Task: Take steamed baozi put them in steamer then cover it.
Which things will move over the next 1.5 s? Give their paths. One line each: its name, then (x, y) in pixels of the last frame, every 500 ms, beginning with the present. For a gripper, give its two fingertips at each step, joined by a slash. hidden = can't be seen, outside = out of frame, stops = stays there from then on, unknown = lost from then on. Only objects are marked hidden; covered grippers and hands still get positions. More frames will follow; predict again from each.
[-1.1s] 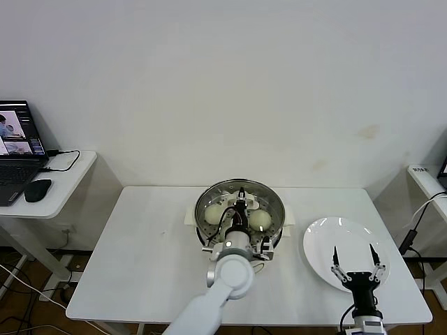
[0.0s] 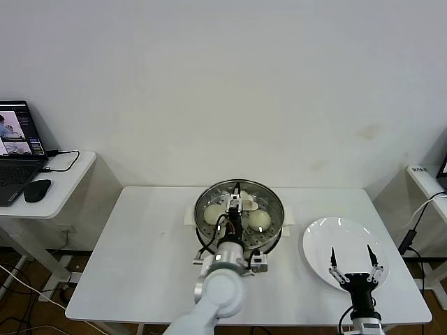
robot's left gripper: (238, 184)/(241, 200) (210, 189)/(226, 210) (149, 212)/(182, 222) (128, 252)/(160, 253)
robot's right gripper: (367, 246)/(334, 248) (365, 248)/(332, 250) (363, 253)/(330, 256) (350, 270)/(319, 274)

